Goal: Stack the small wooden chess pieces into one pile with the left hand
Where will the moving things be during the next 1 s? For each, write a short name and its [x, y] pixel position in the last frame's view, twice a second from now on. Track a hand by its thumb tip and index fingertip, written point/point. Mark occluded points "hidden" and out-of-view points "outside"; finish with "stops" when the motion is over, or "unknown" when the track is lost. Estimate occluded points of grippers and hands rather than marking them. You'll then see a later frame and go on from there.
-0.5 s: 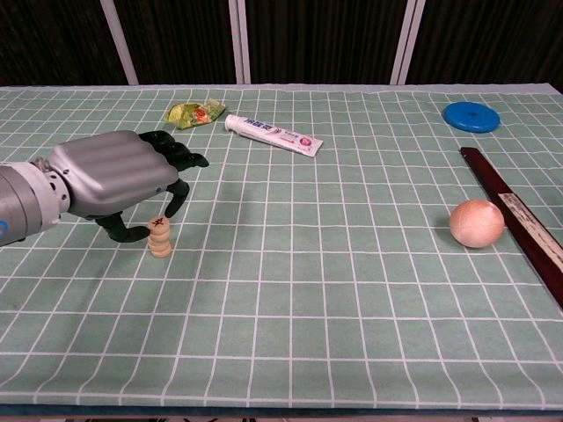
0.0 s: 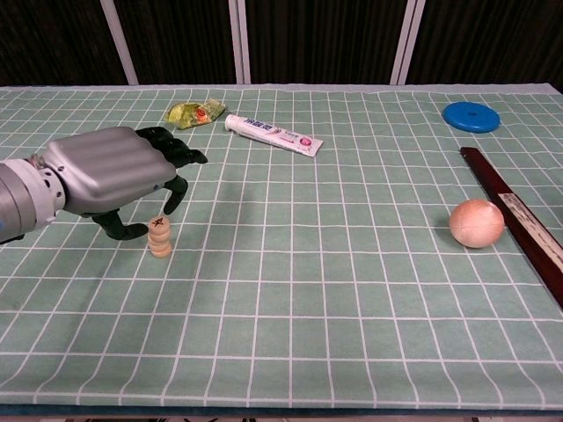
five-fingered robot hand: [146, 229]/[167, 212] [108, 181]/[152, 124] outside

